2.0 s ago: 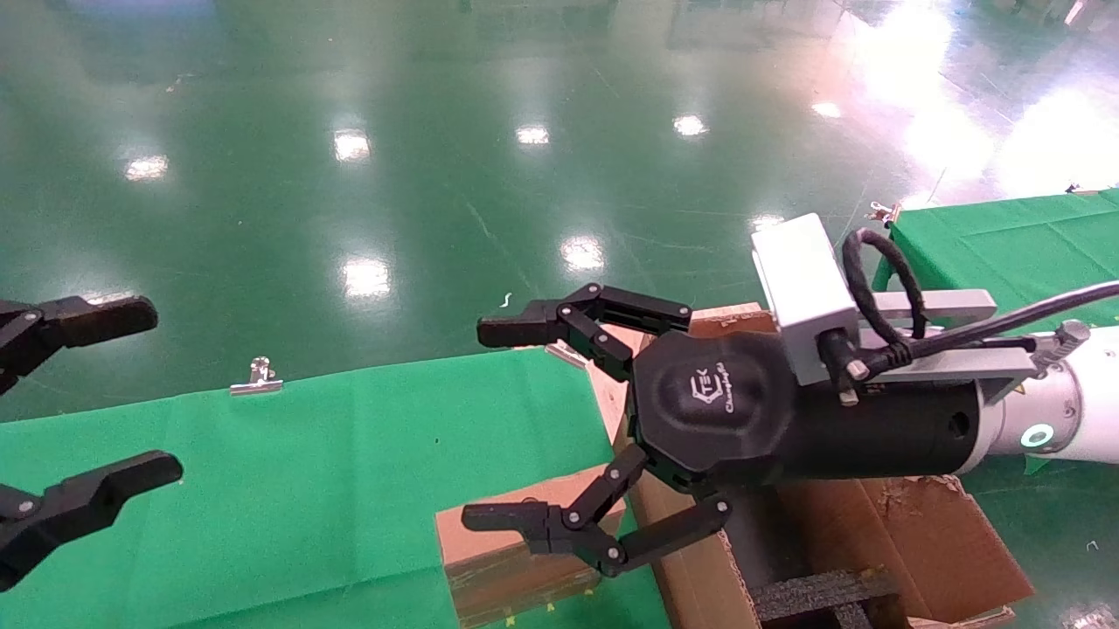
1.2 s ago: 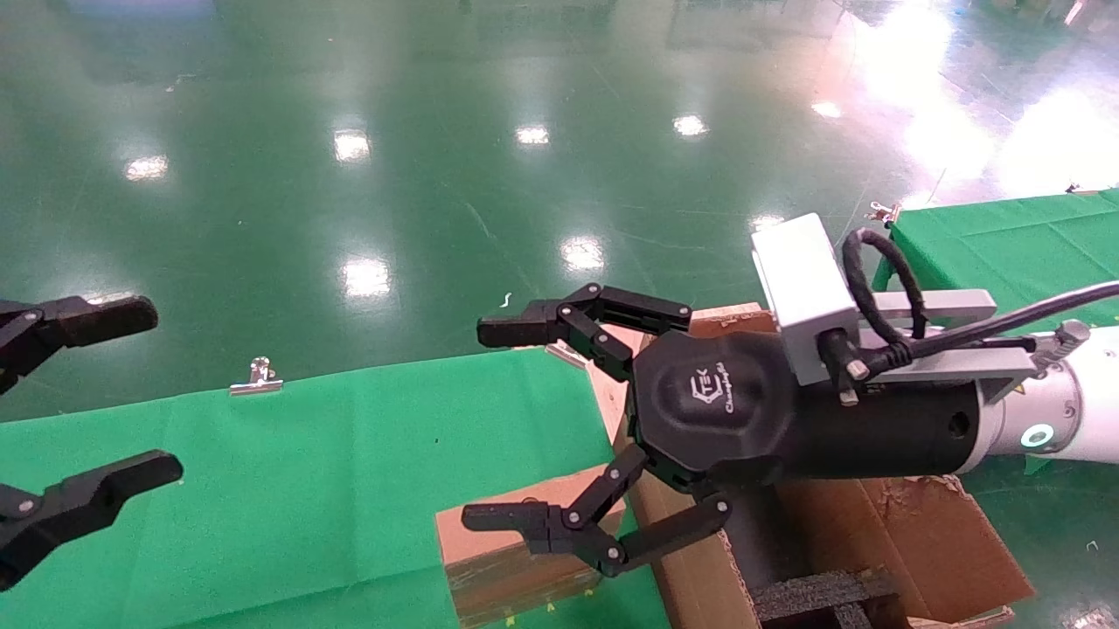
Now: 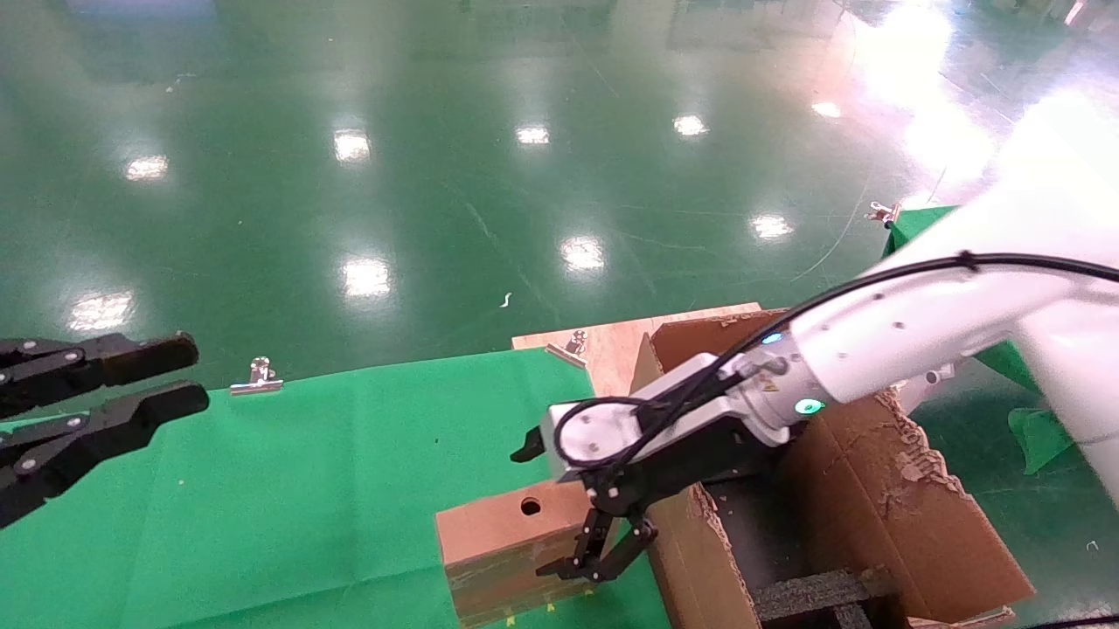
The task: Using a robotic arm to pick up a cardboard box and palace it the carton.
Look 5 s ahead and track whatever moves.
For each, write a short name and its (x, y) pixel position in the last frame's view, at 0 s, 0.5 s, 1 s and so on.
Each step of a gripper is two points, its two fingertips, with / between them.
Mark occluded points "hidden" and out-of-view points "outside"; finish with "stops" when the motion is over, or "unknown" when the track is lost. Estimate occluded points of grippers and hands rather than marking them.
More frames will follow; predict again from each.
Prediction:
small cardboard box: (528, 545) (528, 545) (528, 545) (528, 548) (520, 497) (508, 412) (543, 308) (717, 279) (800, 318) (856, 370) (872, 393)
robot's left gripper: (100, 406)/(87, 350) (102, 382)/(98, 369) (101, 381)/(98, 370) (101, 400)/(90, 354) (89, 436)/(65, 331) (74, 459)/(44, 320) stops
robot's right gripper: (551, 553)/(529, 465) (564, 547)/(532, 470) (565, 552)/(530, 478) (560, 546)/(532, 485) (547, 530)/(533, 499) (529, 419)/(522, 400) (569, 279)/(565, 258) (724, 246)/(724, 227) (877, 319)/(880, 302) (900, 361)/(902, 345) (863, 350)/(869, 338)

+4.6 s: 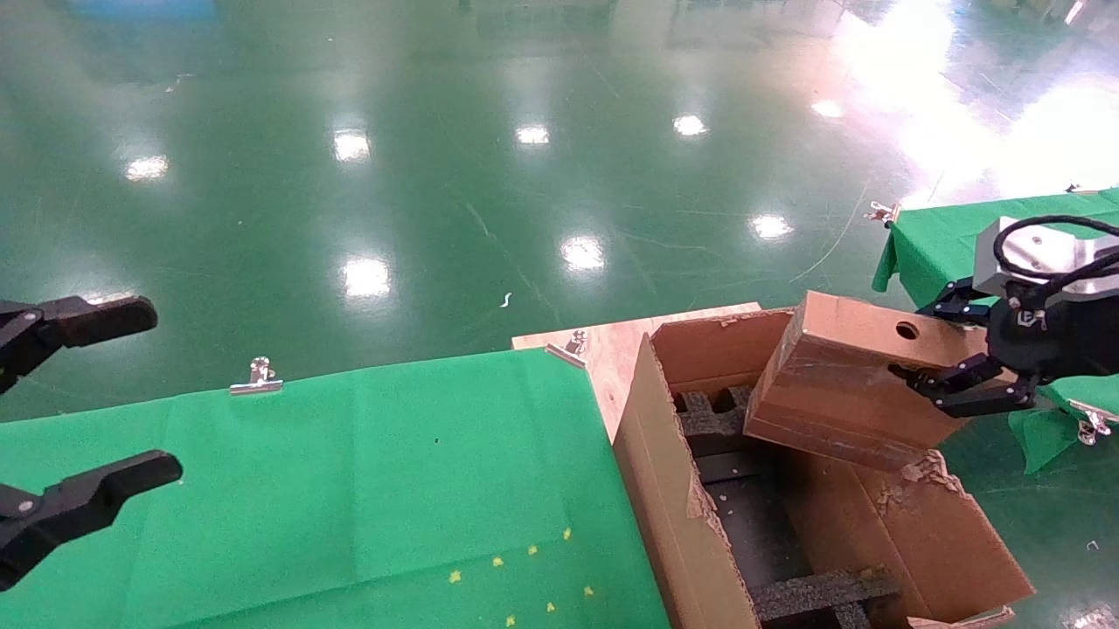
small cardboard box: (867, 381) (874, 395) (880, 410) (888, 428) (874, 449) (858, 458) (848, 478) (845, 492) (842, 499) (836, 505) (827, 512)
robot's right gripper: (893, 359)/(896, 343) (861, 351)/(869, 340) (888, 372)/(900, 367) (901, 398)/(914, 394) (888, 416)/(900, 413) (866, 428)/(877, 425) (847, 458)/(857, 456) (838, 487)/(847, 484) (833, 498)/(842, 495) (828, 508)/(836, 505) (825, 499)/(838, 494)

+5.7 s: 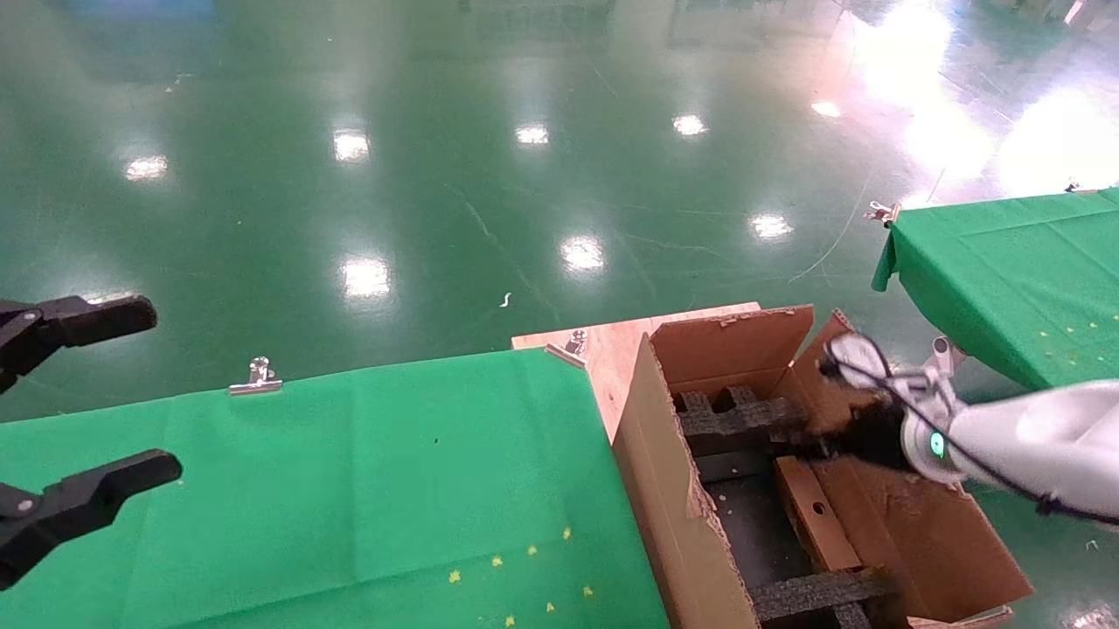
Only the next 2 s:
robot's right gripper: (795, 430)/(834, 414) (730, 313)/(784, 288) (711, 302)/(766, 274) (662, 346)/(711, 313) (588, 398)/(627, 352)

